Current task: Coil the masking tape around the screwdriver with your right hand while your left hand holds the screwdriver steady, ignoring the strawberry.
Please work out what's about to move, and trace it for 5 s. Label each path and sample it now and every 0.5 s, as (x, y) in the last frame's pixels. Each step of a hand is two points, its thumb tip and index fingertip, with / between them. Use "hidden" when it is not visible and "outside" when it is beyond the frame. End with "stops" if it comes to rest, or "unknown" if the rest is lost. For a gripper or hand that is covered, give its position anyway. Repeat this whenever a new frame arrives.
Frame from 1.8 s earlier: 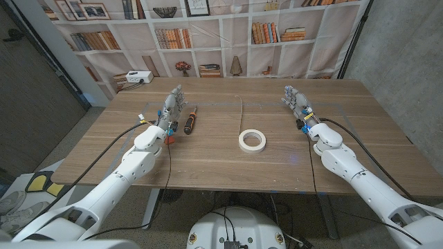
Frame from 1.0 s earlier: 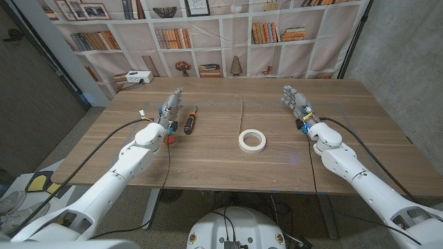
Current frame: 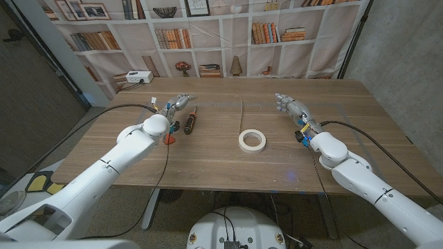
left hand: (186, 106)/(193, 97) (187, 108)/(197, 102) (187, 114)/(195, 108) (189, 118)/(199, 111) (192, 122)/(203, 115) (190, 125)/(186, 124) (189, 126)/(180, 127) (187, 125)/(176, 123) (187, 127)/(174, 126) (187, 129)/(172, 128) (186, 132)/(170, 133)
right hand: (278, 109)/(276, 94) (274, 112)/(271, 98) (273, 113)/(269, 100) (275, 113)/(271, 100) (278, 113)/(273, 100) (279, 113)/(277, 100) (280, 112)/(278, 99) (282, 113)/(280, 100) (282, 115)/(280, 101) stops

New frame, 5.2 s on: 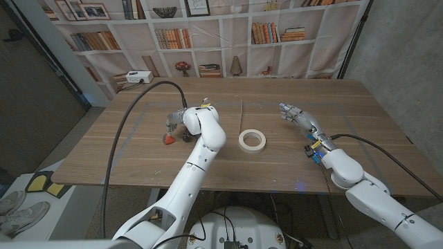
black and orange screwdriver: (191, 120) (191, 120) (191, 120) (191, 120) hidden hidden (210, 115) (210, 114) (208, 113) (206, 110) (211, 109)
left hand: (185, 134)/(169, 136) (187, 134)/(172, 137) (191, 132)/(179, 134) (193, 128)/(181, 129) (195, 122)/(186, 123) (203, 122)/(199, 118) (209, 121)/(211, 114) (209, 119)/(213, 112) (207, 117)/(211, 110) (206, 116)/(208, 109) (210, 118)/(211, 110)
right hand: (283, 118)/(280, 104) (285, 118)/(282, 104) (288, 119)/(286, 105) (290, 119)/(287, 104) stops

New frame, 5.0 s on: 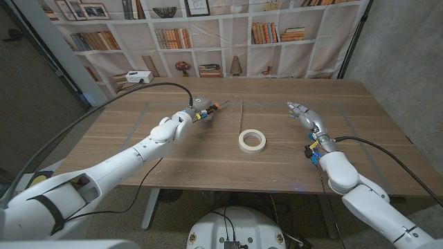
black and orange screwdriver: (211, 109) (214, 97) (215, 92) (216, 91) stops
white masking tape roll: (252, 141) (252, 141) (252, 141) (252, 141) (252, 141) (252, 141) (252, 141) (252, 140) (253, 138) (256, 133) (263, 126)
left hand: (210, 118)/(211, 110) (213, 106)/(214, 99) (212, 101)/(214, 95) (211, 100)/(214, 94) (211, 100)/(213, 94) (210, 99)/(213, 93) stops
right hand: (291, 116)/(288, 103) (283, 121)/(281, 110) (264, 128)/(266, 119) (246, 140)/(249, 129) (243, 146)/(248, 133) (244, 149)/(248, 137) (246, 151)/(247, 140) (248, 151)/(249, 141) (249, 148)/(251, 139) (252, 141)/(257, 134) (260, 130)/(267, 126)

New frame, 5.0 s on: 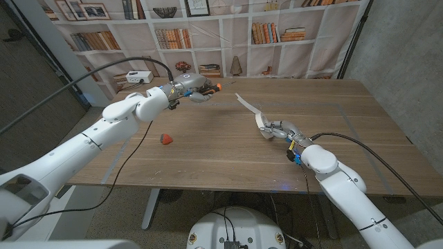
black and orange screwdriver: (215, 89) (216, 89) (217, 88) (219, 88) (222, 90) (224, 93) (227, 91) (232, 89) (235, 88) (238, 85) (242, 81)
white masking tape roll: (264, 125) (257, 116) (259, 97) (264, 80) (264, 66) (261, 59) (258, 55) (262, 54) (270, 56) (271, 78) (267, 92)
left hand: (211, 96)/(213, 91) (212, 96)/(214, 91) (214, 96)/(215, 91) (216, 96)/(217, 91) (218, 98)/(218, 93) (221, 99)/(219, 94) (225, 96)/(222, 91) (230, 94)/(226, 88) (232, 93)/(229, 87) (236, 90)/(232, 83) (238, 87)/(235, 80)
right hand: (261, 129)/(267, 125) (258, 118)/(261, 120) (264, 98)/(262, 104) (270, 81)/(267, 87) (268, 67)/(266, 74) (264, 60)/(263, 66) (263, 57)/(262, 64) (267, 56)/(265, 63) (276, 59)/(273, 66) (276, 80)/(274, 86) (272, 93)/(271, 99)

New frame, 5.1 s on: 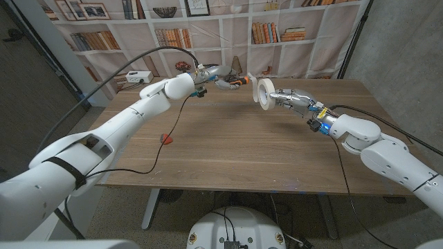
black and orange screwdriver: (242, 81) (244, 76) (247, 72) (249, 68) (250, 68) (250, 69) (251, 73) (251, 77) (252, 80) (253, 83) (252, 86)
white masking tape roll: (267, 94) (268, 101) (270, 102) (272, 103) (271, 103) (272, 99) (276, 92) (276, 84) (278, 73) (283, 63) (290, 56)
left hand: (239, 86)/(235, 80) (240, 81)/(237, 75) (243, 77)/(239, 71) (245, 74)/(240, 69) (246, 73)/(241, 69) (246, 74)/(241, 71) (246, 77)/(241, 75) (246, 79)/(240, 80) (247, 83)/(241, 84) (247, 86)/(242, 87) (246, 89)/(242, 89)
right hand: (271, 95)/(270, 101) (272, 101)/(271, 107) (273, 102)/(274, 107) (273, 104)/(276, 107) (270, 106)/(275, 104) (269, 104)/(275, 100) (272, 100)/(279, 94) (271, 92)/(278, 86) (273, 83)/(280, 75) (278, 75)/(284, 66) (283, 69)/(290, 61)

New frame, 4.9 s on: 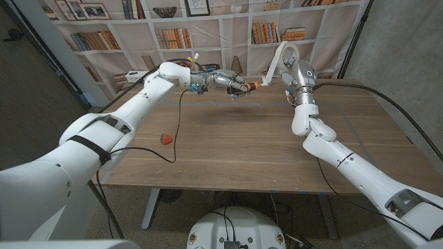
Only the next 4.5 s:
black and orange screwdriver: (253, 86) (251, 86) (250, 86) (250, 83) (250, 80) (251, 78) (252, 77) (252, 76) (251, 72) (251, 69)
white masking tape roll: (288, 57) (295, 55) (300, 54) (300, 56) (304, 63) (305, 80) (303, 93) (300, 104) (299, 113) (294, 116)
left hand: (246, 89)/(242, 89) (245, 89)/(241, 89) (244, 89)/(240, 87) (244, 85)/(240, 85) (244, 83)/(239, 82) (245, 81)/(241, 79) (246, 80)/(242, 77) (246, 80)/(242, 76) (246, 76)/(242, 71) (246, 74)/(242, 68)
right hand: (282, 70)/(289, 62) (286, 69)/(294, 61) (290, 68)/(298, 61) (289, 70)/(298, 64) (291, 77)/(302, 71) (293, 92)/(303, 87) (290, 105)/(300, 99) (289, 115)/(298, 109) (289, 124)/(297, 118) (285, 127)/(293, 121)

